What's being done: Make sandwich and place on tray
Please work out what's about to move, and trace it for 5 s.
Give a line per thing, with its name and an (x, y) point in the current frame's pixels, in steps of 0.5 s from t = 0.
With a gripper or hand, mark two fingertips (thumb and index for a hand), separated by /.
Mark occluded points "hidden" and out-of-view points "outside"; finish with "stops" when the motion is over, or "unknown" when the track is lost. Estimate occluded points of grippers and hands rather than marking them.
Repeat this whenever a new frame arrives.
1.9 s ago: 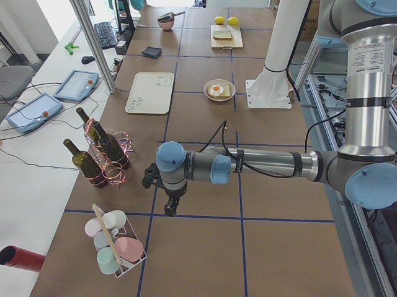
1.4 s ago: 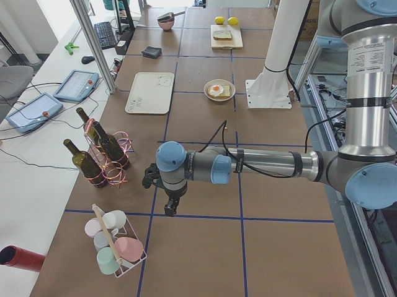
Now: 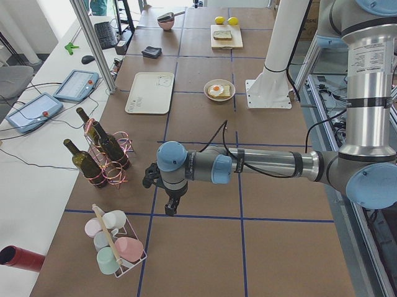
plain bread slice: (222, 35) (222, 35) (222, 35) (222, 35) (222, 35) (222, 35) (222, 35) (222, 35) (222, 36) (223, 36) (211, 41)
hand on the left: outside outside (24, 2)/(21, 4) (17, 14)/(14, 17) (18, 32)/(15, 35) (32, 52)/(30, 56) (40, 67)/(39, 72) (40, 65)/(37, 69) (39, 62)/(36, 66) (38, 59)/(35, 63) (41, 61)/(38, 65)
hand on the right: outside outside outside outside (60, 22)/(63, 25) (53, 39)/(55, 42) (44, 56)/(46, 60) outside outside outside (45, 48)/(42, 51)
robot's right gripper: (198, 12)/(196, 7) (205, 18)/(202, 15) (214, 25)/(212, 23) (218, 30)/(216, 28) (219, 34)/(218, 32) (221, 35)/(220, 33) (221, 36)/(220, 34) (221, 36)/(220, 36) (222, 36)/(221, 36) (221, 33)/(221, 33) (209, 36)/(209, 36)

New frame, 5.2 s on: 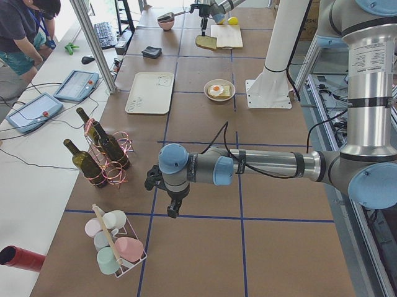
plain bread slice: (206, 42) (204, 64) (208, 72) (213, 79) (217, 86) (218, 87) (218, 87) (218, 87) (218, 87) (218, 87) hidden
hand on the left: (43, 61)/(40, 66) (43, 65)/(41, 70) (39, 65)/(36, 69) (34, 64)/(31, 69) (30, 64)/(27, 68) (26, 50)/(25, 55) (23, 35)/(24, 41) (20, 20)/(22, 27) outside outside outside
hand on the right: (45, 48)/(42, 51) (50, 48)/(52, 51) (51, 43)/(54, 46) (52, 37)/(55, 40) (53, 32)/(56, 35) (46, 25)/(50, 29) (38, 19)/(42, 23) (30, 12)/(35, 17) (25, 9)/(30, 14) (21, 7)/(27, 11) (21, 5)/(27, 9)
robot's left gripper: (176, 213)/(185, 192) (177, 214)/(185, 193) (177, 214)/(185, 193) (177, 215)/(185, 194) (177, 215)/(185, 194) (177, 214)/(185, 193) (170, 195)/(180, 176) (147, 158)/(162, 144) (147, 128)/(161, 113) (179, 101)/(189, 87) (202, 100)/(206, 87)
robot's right gripper: (205, 39)/(205, 39) (201, 58)/(201, 59) (213, 77)/(213, 77) (216, 82)/(216, 82) (216, 81)/(216, 82) (212, 79)/(210, 78) (198, 65)/(197, 61) (189, 45)/(187, 40) (194, 22)/(191, 17) (206, 9)/(204, 4) (210, 8)/(208, 3)

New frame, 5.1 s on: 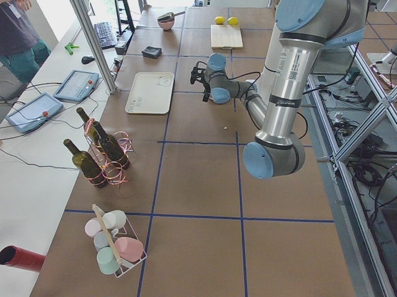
plain bread slice: hidden hidden hidden (218, 87) (218, 87) (218, 86) (215, 84) (199, 77) (175, 78) (151, 79) (150, 81)
round white plate: hidden hidden hidden (220, 90) (220, 90) (220, 90) (216, 87) (200, 80) (176, 81) (151, 82) (150, 85)
bread slice with fried egg: hidden hidden hidden (219, 91) (219, 91) (219, 90) (215, 87) (200, 81) (176, 81) (151, 83) (150, 85)
hand on the right: (21, 5)/(27, 9) (22, 9)/(27, 13) (22, 12)/(27, 16) (24, 14)/(28, 17) (27, 9)/(32, 12) (29, 6)/(34, 8) outside outside outside outside outside
robot's left gripper: (204, 100)/(208, 87) (213, 102)/(213, 94) (219, 103)/(219, 97) (222, 102)/(222, 98) (222, 102)/(222, 99) (222, 102)/(222, 101) (220, 98)/(220, 97) (201, 91)/(201, 90) (173, 91)/(173, 91) (154, 93)/(154, 93) (149, 95)/(149, 94)

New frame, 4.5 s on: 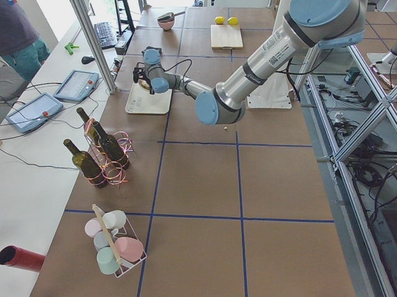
hand on the left: outside outside outside outside outside (19, 98)/(18, 104) (19, 97)/(18, 103) (19, 95)/(19, 101) (23, 90)/(24, 95) (28, 85)/(30, 89) outside
robot's left gripper: (154, 93)/(154, 93) (149, 95)/(149, 94) (146, 98)/(147, 92) (145, 98)/(149, 86) (148, 110)/(156, 98) (151, 149)/(161, 135) (169, 202)/(178, 183) (192, 229)/(198, 207) (195, 229)/(198, 206) (191, 223)/(194, 200) (189, 220)/(193, 198)

